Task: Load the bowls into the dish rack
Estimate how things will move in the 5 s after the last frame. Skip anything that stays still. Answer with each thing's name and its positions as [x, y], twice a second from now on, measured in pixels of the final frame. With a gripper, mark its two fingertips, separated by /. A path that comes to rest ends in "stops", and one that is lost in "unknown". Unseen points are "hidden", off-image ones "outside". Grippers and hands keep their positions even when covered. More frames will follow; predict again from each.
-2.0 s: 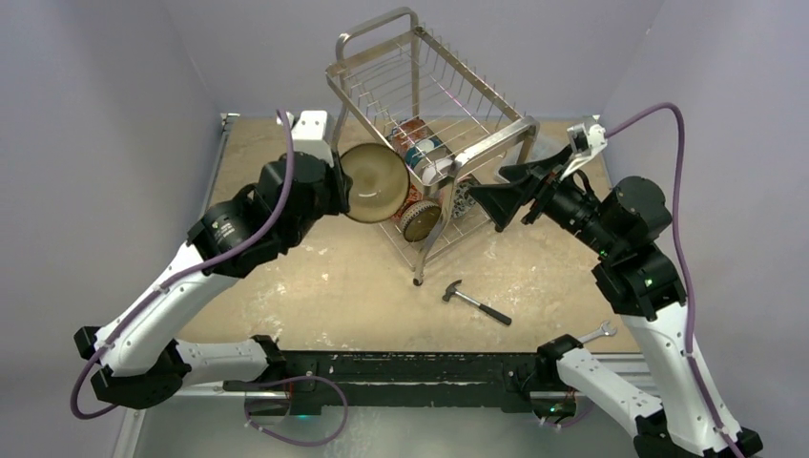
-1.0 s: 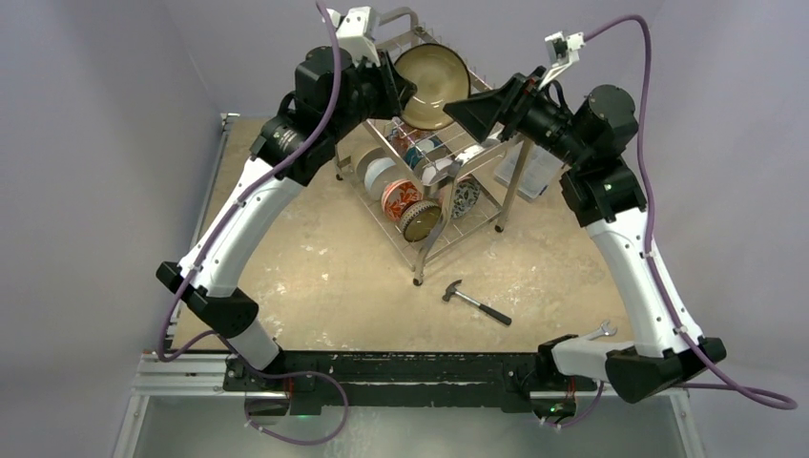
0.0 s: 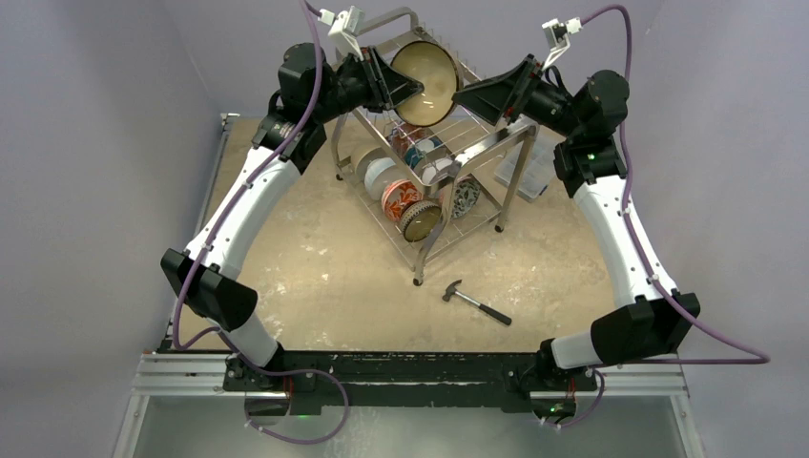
tan bowl with flower motif: [423, 83] [425, 89] [423, 86] [433, 101] [456, 121] [456, 108] [460, 110] [460, 108] [452, 105] stops
robot's left gripper: [418, 84]/[422, 84] [423, 88]/[426, 88] [419, 88]/[423, 88] [411, 84]/[431, 83] [381, 80]/[408, 81] [360, 118]/[390, 121] [412, 91]/[438, 103] [457, 101]/[479, 130] [461, 119]/[469, 135] [465, 123]/[467, 126] [466, 109]/[468, 110]
robot's right gripper: [456, 93]/[466, 86] [434, 103]/[440, 96] [430, 99]/[437, 94] [429, 100]/[443, 98] [455, 78]/[468, 77] [477, 61]/[477, 61] [480, 76]/[488, 75] [497, 92]/[505, 92] [491, 95]/[499, 95] [494, 89]/[507, 87] [474, 97]/[497, 95]

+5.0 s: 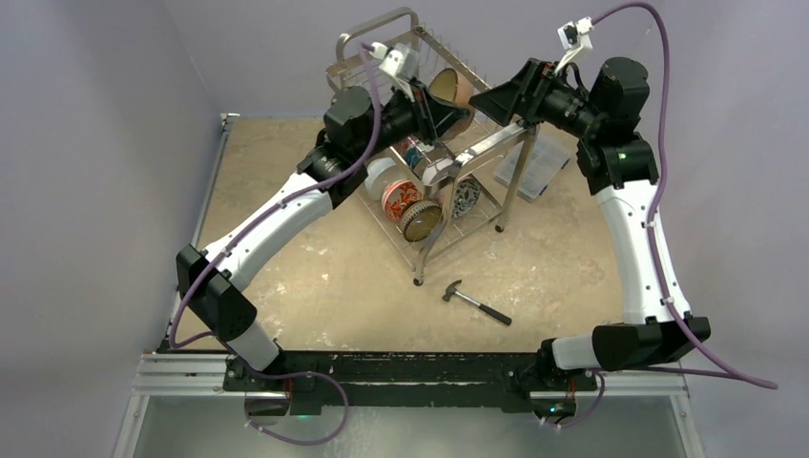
tan bowl with flower motif: [449, 104] [460, 100] [455, 106] [438, 106] [428, 106] [422, 105] [437, 117] stops
robot's left gripper: [465, 107]/[467, 108] [468, 90]/[469, 91] [461, 93]/[462, 92] [440, 89]/[442, 87] [417, 90]/[424, 83] [395, 76]/[405, 72] [414, 83]/[429, 81] [408, 84]/[436, 85] [287, 108]/[329, 107] [299, 232]/[334, 223] [311, 247]/[343, 234]
robot's right gripper: [474, 97]/[496, 95] [474, 94]/[494, 93] [465, 94]/[489, 93] [453, 97]/[477, 94] [439, 104]/[462, 98] [428, 108]/[451, 101] [431, 109]/[455, 102] [432, 110]/[460, 101] [473, 91]/[501, 89] [540, 106]/[567, 121] [517, 162]/[544, 175]

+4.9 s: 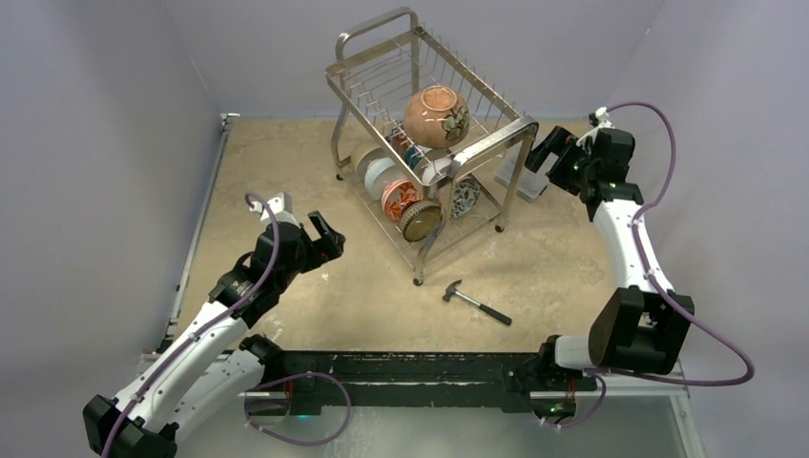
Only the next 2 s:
tan bowl with flower motif: [437, 118] [398, 120] stops
metal two-tier dish rack: [429, 147] [397, 144] stops
robot's left gripper: [309, 250]/[342, 237] [310, 235]/[345, 224] [285, 230]/[322, 216] [257, 234]/[294, 221] [259, 230]/[296, 223]
robot's right gripper: [520, 160]/[547, 174] [471, 183]/[498, 188] [501, 194]/[533, 202] [518, 211]/[552, 216] [525, 206]/[560, 211]

